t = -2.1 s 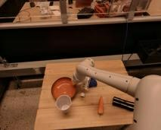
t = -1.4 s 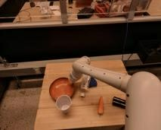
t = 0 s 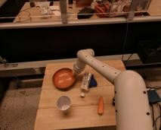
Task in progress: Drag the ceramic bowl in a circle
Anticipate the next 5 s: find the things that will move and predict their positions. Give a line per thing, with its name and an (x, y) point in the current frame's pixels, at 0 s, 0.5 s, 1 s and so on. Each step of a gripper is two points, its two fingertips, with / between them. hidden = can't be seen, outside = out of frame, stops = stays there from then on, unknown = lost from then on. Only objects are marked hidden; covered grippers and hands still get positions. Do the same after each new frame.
orange ceramic bowl: (64, 79) (67, 84) (65, 88) (60, 91) (57, 84) (57, 80) (67, 81) (67, 86) (65, 87) (61, 85) (58, 82)
robot's right gripper: (74, 77)/(73, 77) (79, 82)/(78, 82) (76, 87)/(76, 87) (69, 86)/(69, 86) (66, 79)/(65, 80) (67, 77)/(66, 77) (79, 78)/(78, 78) (81, 83)/(80, 83) (71, 86)/(70, 86) (63, 84)/(62, 84) (62, 80)/(61, 80)

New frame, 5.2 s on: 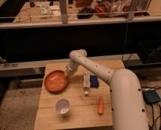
orange ceramic bowl: (56, 81) (65, 82) (68, 86) (64, 88) (60, 87) (59, 84) (66, 83) (75, 85) (66, 88) (61, 87) (60, 82)
clear plastic bottle: (87, 84) (87, 84) (87, 84) (87, 84) (87, 84) (87, 84) (88, 84) (91, 84) stops
robot's right gripper: (65, 79)/(64, 79) (76, 80)/(75, 80) (79, 86)/(79, 86) (73, 88)/(72, 88) (67, 84)/(66, 85) (68, 81)/(67, 81) (77, 80)/(76, 80) (85, 84)/(84, 84) (79, 86)/(78, 86) (70, 85)/(69, 85) (68, 79)/(67, 79)

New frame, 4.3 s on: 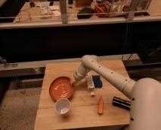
orange ceramic bowl: (61, 89) (61, 84) (60, 79) (67, 78) (69, 82) (63, 87) (62, 88) stops
robot's right gripper: (72, 86)/(71, 86) (68, 81)/(67, 82) (69, 75)/(68, 75) (77, 76)/(77, 76) (80, 82)/(79, 82) (73, 85)/(72, 85) stops

